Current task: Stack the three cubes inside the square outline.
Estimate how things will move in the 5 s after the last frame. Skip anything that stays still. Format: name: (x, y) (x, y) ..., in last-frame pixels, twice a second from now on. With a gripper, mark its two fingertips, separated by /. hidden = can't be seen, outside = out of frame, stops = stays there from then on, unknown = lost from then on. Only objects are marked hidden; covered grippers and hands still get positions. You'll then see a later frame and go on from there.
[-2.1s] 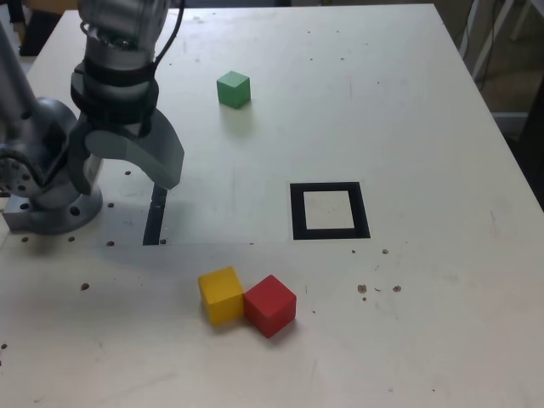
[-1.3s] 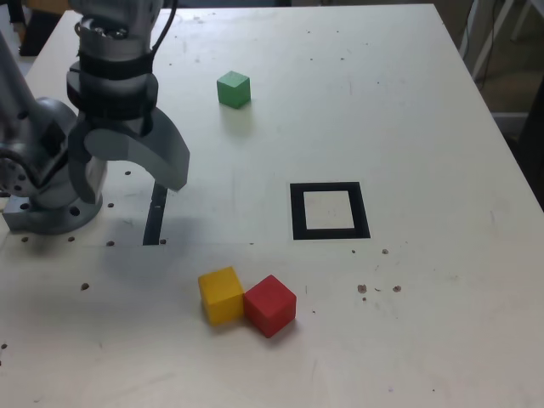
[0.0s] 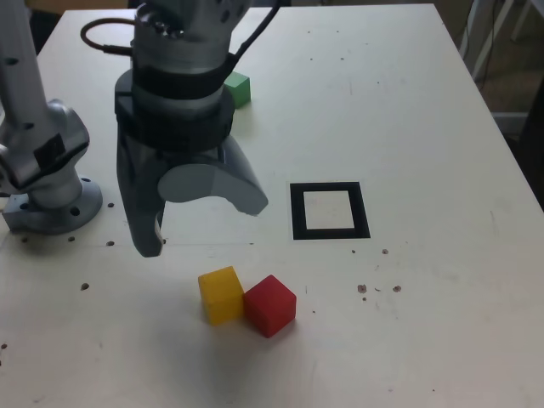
red cube: (269, 306) (269, 306) (269, 306) (269, 306) (270, 306) (270, 306) (271, 305) (271, 305) (272, 305) (272, 304) (282, 290)
gripper: (246, 223)/(152, 233) (274, 252)/(180, 263) (298, 269)/(208, 283) (296, 262)/(212, 284) (314, 284)/(238, 311) (325, 302)/(254, 332) (319, 299)/(252, 330) (313, 296)/(253, 327) (311, 299)/(258, 327) (293, 312)/(259, 329) (289, 313)/(260, 328)

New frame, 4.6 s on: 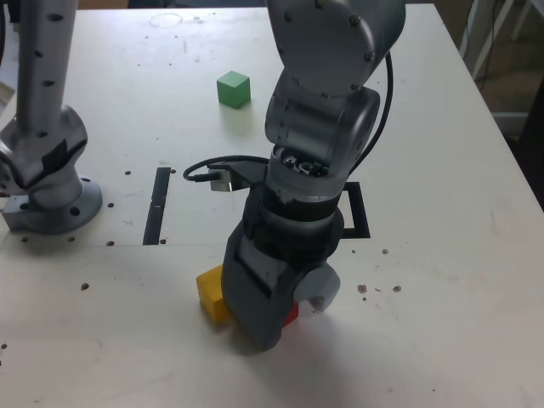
red cube: (272, 304) (286, 284) (299, 265) (313, 245) (303, 196) (325, 190) (326, 186) (326, 195) stops
gripper: (293, 312)/(259, 329) (288, 315)/(261, 329) (291, 305)/(268, 313) (316, 254)/(295, 255) (308, 211)/(287, 207) (328, 205)/(311, 203) (329, 201)/(313, 199) (342, 212)/(311, 207) (375, 215)/(307, 203) (367, 193)/(291, 181) (310, 177)/(231, 163)

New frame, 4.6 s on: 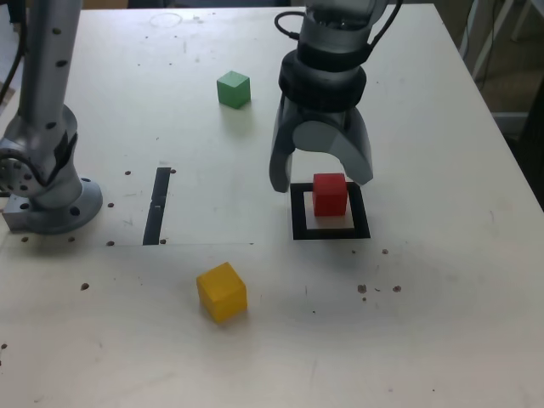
yellow cube: (222, 292) (222, 292) (222, 292) (222, 292) (222, 292) (222, 292) (222, 292) (224, 293) (226, 293) (251, 251) (278, 194)
gripper: (360, 194)/(285, 179) (298, 175)/(217, 164) (230, 194)/(142, 196) (243, 236)/(155, 242) (245, 262)/(161, 270) (254, 295)/(171, 303) (261, 287)/(189, 297) (257, 294)/(196, 301) (239, 297)/(201, 300) (233, 280)/(224, 281) (253, 187)/(246, 187)

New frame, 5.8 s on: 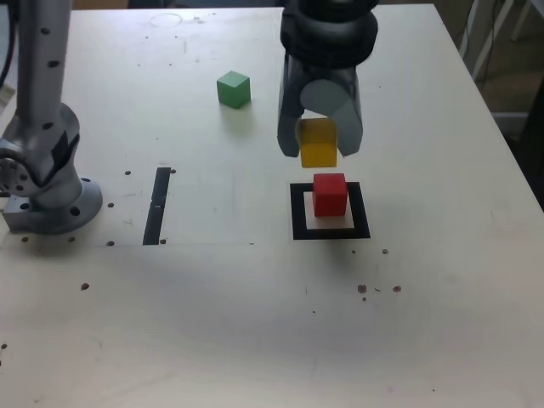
yellow cube: (318, 143) (321, 145) (321, 151) (328, 160) (331, 160) (328, 163) (333, 167) (333, 170) stops
gripper: (311, 144)/(304, 143) (311, 147)/(305, 146) (309, 155)/(301, 154) (322, 164)/(314, 162) (322, 166)/(312, 164) (332, 171)/(310, 167) (344, 175)/(318, 170) (371, 181)/(315, 169) (372, 182)/(305, 166) (350, 116)/(269, 108) (305, 44)/(229, 37)

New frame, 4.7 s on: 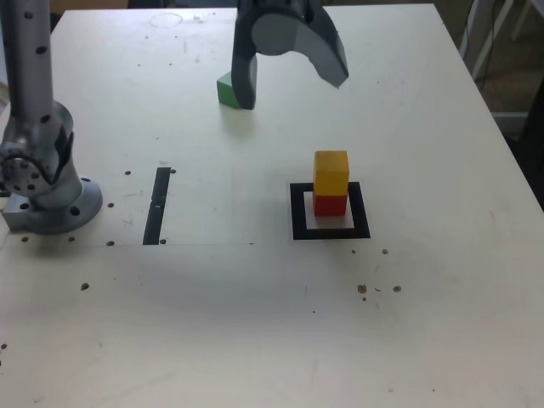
green cube: (234, 89) (234, 89) (234, 89) (234, 89) (234, 89) (234, 89) (231, 89) (229, 89) (230, 86) (234, 72) (277, 93)
gripper: (334, 105)/(252, 96) (275, 20)/(202, 12) (266, 78)/(210, 53) (254, 99)/(206, 71) (258, 102)/(213, 76) (252, 109)/(213, 84) (237, 100)/(218, 88) (232, 100)/(220, 92) (241, 95)/(227, 90) (235, 77)/(218, 71) (303, 111)/(281, 106)

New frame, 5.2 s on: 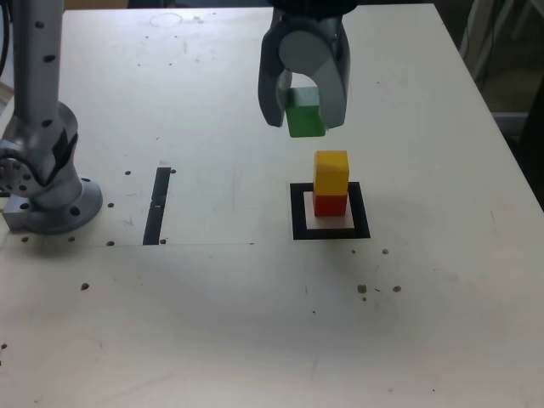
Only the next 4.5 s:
green cube: (305, 112) (324, 120) (332, 126) (330, 132) (330, 140) (332, 145) stops
gripper: (313, 124)/(291, 120) (333, 130)/(309, 127) (337, 135)/(315, 133) (337, 142)/(313, 139) (336, 151)/(312, 147) (344, 156)/(314, 152) (377, 158)/(311, 148) (382, 139)/(304, 130) (285, 110)/(199, 100) (192, 144)/(111, 133)

